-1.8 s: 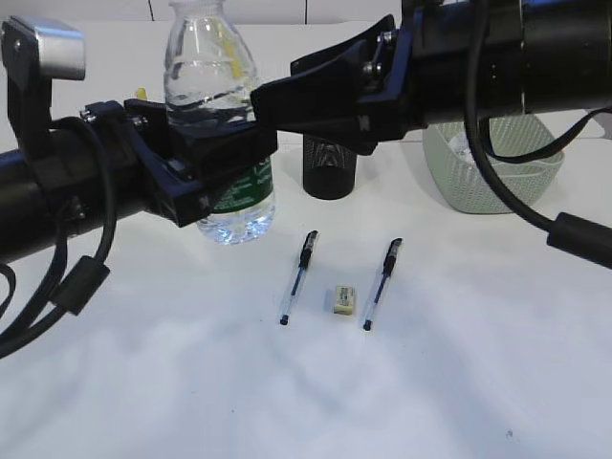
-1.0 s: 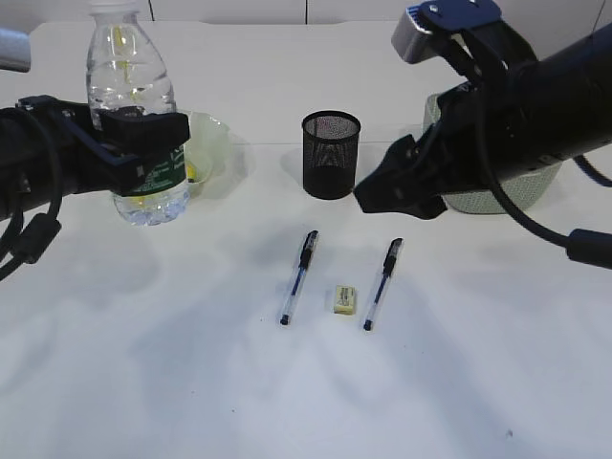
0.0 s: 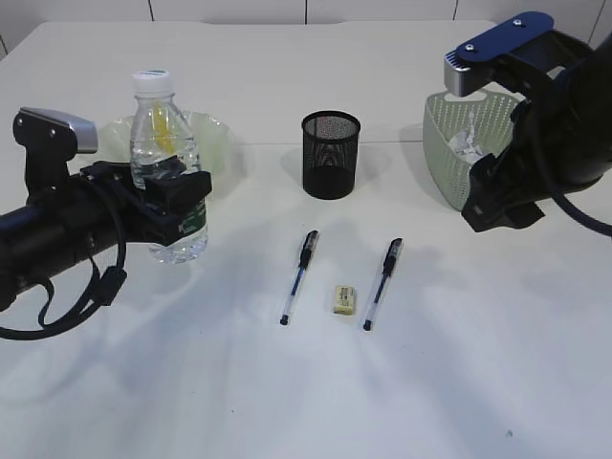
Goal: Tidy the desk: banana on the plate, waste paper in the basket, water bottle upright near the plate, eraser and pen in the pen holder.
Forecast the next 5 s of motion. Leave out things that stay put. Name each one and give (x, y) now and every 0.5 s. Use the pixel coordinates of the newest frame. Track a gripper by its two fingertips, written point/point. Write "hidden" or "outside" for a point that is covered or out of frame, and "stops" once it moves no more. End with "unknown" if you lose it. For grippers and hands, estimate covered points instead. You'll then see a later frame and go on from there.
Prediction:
clear water bottle with green label: (169, 168) (181, 175) (184, 179) (179, 182) (179, 183) (183, 181) (181, 182) (179, 185) stops
robot's left gripper: (191, 170)/(219, 181) (200, 184)/(227, 198) (211, 185)/(237, 196) (210, 191)/(235, 201) (205, 180)/(230, 190) (201, 180)/(227, 189) (199, 182)/(228, 192) (194, 180)/(228, 193) (179, 162)/(216, 176) (157, 126)/(199, 141) (115, 100)/(162, 121)

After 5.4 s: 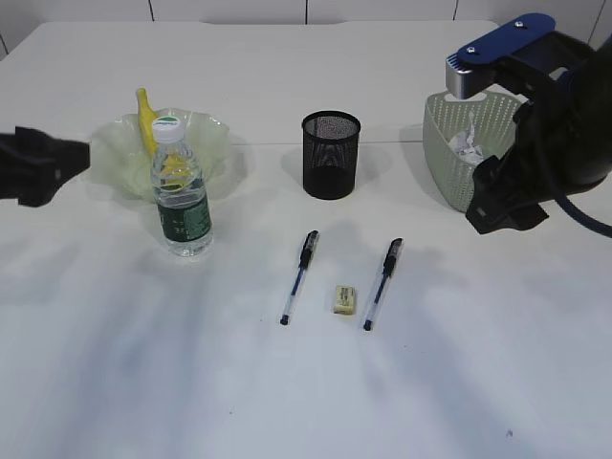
robot's left gripper: (35, 147)/(87, 154) outside/(24, 230) outside/(24, 295) outside/(26, 317) outside/(28, 313) outside/(32, 302) outside/(33, 301) stops
robot's right gripper: (478, 224)/(518, 193) (479, 224)/(520, 193) (423, 201)/(460, 174) (327, 230)/(363, 206) (326, 267)/(371, 257) (321, 279)/(367, 277) (317, 293)/(364, 292) (314, 298)/(359, 297) (311, 293)/(357, 294) (310, 290)/(355, 291) (315, 295)/(359, 295)

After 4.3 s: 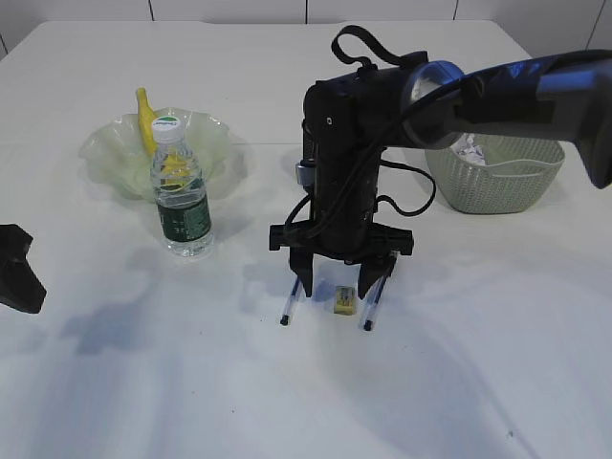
small yellow eraser: (344, 300) (344, 300) (344, 300) (344, 300) (344, 300) (344, 300) (344, 300) (343, 301) (332, 273) (325, 188) (342, 120)
robot's right gripper: (310, 291)/(355, 292) (312, 296)/(356, 297) (315, 295)/(359, 295) (315, 295)/(359, 295) (315, 295)/(359, 295) (323, 298)/(356, 298) (326, 299)/(354, 298) (327, 307)/(354, 306) (330, 300)/(346, 300) (299, 186)/(314, 186) (354, 113)/(369, 114)

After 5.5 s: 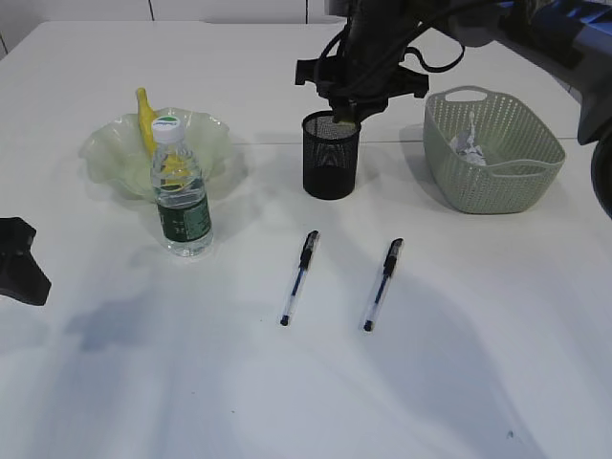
small yellow eraser: (346, 115) (338, 114) (336, 151) (337, 175) stops
robot's left gripper: outside/(42, 295) outside/(42, 292) outside/(43, 291) outside/(44, 288) outside/(44, 288) outside/(40, 297) outside/(36, 305) outside/(34, 311) stops
robot's right gripper: (341, 116)/(355, 118) (333, 106)/(346, 108) (323, 113)/(338, 115) (320, 112)/(343, 116) (338, 94)/(363, 96) (320, 73)/(346, 77) (356, 146)/(384, 147) (387, 239)/(416, 239) (384, 255)/(413, 260) (377, 266)/(405, 270) (380, 260)/(407, 265)

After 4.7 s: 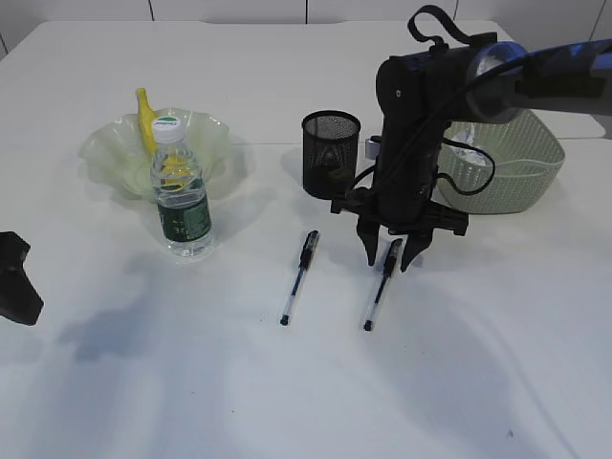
clear pen with black cap: (382, 284) (382, 284) (382, 284) (385, 285) (394, 268) (390, 184) (363, 111) (333, 76) (335, 84) (337, 91) (331, 111)
robot's right gripper: (374, 260)/(401, 265) (380, 257)/(407, 263) (379, 264)/(405, 269) (381, 271)/(397, 273) (385, 262)/(390, 263) (391, 167)/(397, 167) (356, 80)/(361, 80) (326, 61)/(330, 60) (332, 74)/(336, 74) (336, 74)/(340, 73) (333, 88)/(349, 86)

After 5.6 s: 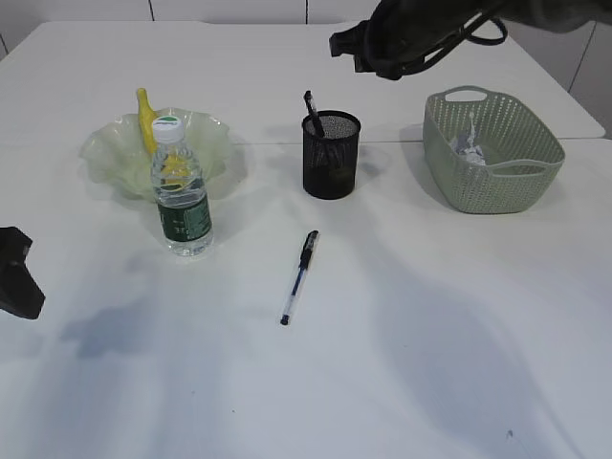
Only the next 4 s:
robot's left gripper: outside/(36, 308) outside/(9, 290) outside stops
robot's right gripper: (358, 64)/(379, 62) (344, 66)/(369, 63) (294, 142)/(321, 150) (286, 208)/(310, 216) (267, 219)/(290, 225) (272, 228)/(294, 235) (279, 232)/(301, 237) (286, 241)/(308, 245) (288, 243)/(310, 247)

